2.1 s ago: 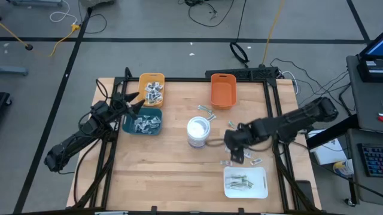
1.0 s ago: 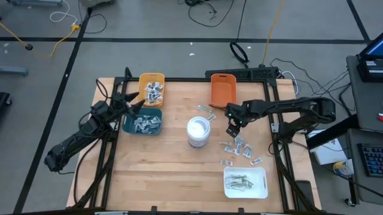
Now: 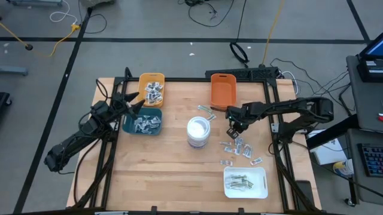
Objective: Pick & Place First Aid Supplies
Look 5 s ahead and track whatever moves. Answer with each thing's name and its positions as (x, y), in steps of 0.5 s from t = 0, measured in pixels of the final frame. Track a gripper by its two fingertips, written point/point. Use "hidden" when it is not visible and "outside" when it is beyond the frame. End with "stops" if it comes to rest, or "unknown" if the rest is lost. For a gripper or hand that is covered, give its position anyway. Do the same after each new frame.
short green swab packet: (232, 125) (239, 124) hidden hidden hidden hidden (240, 177) stops
robot's right gripper: (235, 128)/(235, 128) (242, 127)/(242, 127) (244, 132)/(244, 132) (250, 157)/(250, 157) (247, 175)/(247, 175) (244, 179)/(244, 178) (246, 184)/(242, 173) (245, 158)/(241, 147) (234, 124)/(229, 113) (214, 114)/(209, 105) (209, 122)/(204, 112)

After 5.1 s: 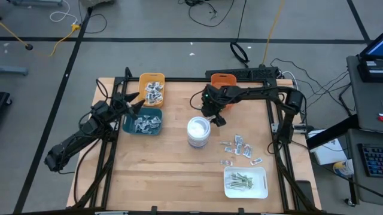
robot's right gripper: (208, 121)/(203, 112) (210, 121)/(205, 113) (208, 116)/(207, 114) (207, 111)/(207, 111) (217, 111)/(217, 111) (236, 123)/(236, 123) (242, 147)/(242, 147) (246, 171)/(246, 171) (240, 179)/(240, 179) (237, 182)/(237, 170) (231, 158)/(232, 146)

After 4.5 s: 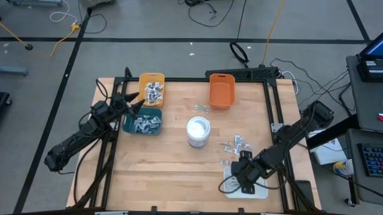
green swab packet: (202, 108) (202, 108) (202, 108) (202, 108) (202, 108) (202, 108) (202, 108) (201, 106) (202, 102) (218, 105) (238, 121)
robot's right gripper: (237, 182)/(237, 170) (231, 158)/(232, 146) (228, 130)/(232, 119) (222, 111)/(227, 101) (202, 99)/(205, 89) (197, 106)/(200, 96) (198, 110)/(199, 102) (198, 109)/(198, 108) (197, 96)/(197, 96) (213, 97)/(213, 97) (236, 117)/(236, 117)

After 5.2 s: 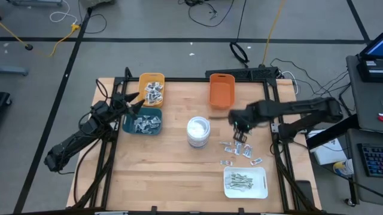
green swab packet: (246, 130) hidden hidden (241, 179) stops
small white sachet: (238, 140) (238, 140) (238, 140) (238, 140) hidden hidden hidden hidden hidden hidden (228, 113)
robot's right gripper: (239, 127)/(239, 127) (245, 152)/(245, 152) (242, 178)/(242, 177) (243, 179)/(242, 168) (247, 154)/(243, 143) (240, 138)/(236, 129) (236, 139)/(231, 131) (239, 146)/(234, 140) (237, 143)/(237, 143) (229, 131)/(229, 131) (226, 112)/(226, 112)

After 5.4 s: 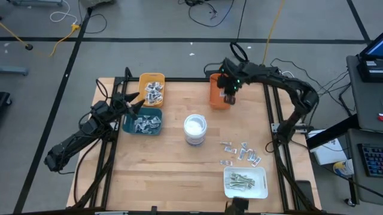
robot's right gripper: (225, 91)/(225, 91) (223, 83)/(223, 83) (219, 84)/(219, 83) (223, 87)/(227, 81) (226, 95)/(233, 92) (230, 124)/(237, 123) (241, 140)/(248, 139) (241, 145)/(247, 144) (243, 143)/(243, 143) (233, 138)/(233, 138) (225, 122)/(225, 122)

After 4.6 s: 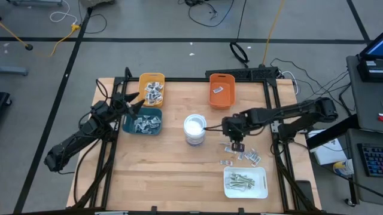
robot's right gripper: (231, 137)/(231, 137) (224, 116)/(224, 116) (222, 97)/(222, 97) (220, 97)/(220, 97) (218, 99)/(218, 93) (223, 104)/(225, 99) (220, 119)/(222, 114) (220, 135)/(222, 129) (220, 141)/(221, 135) (225, 144)/(226, 139) (224, 142)/(224, 141)

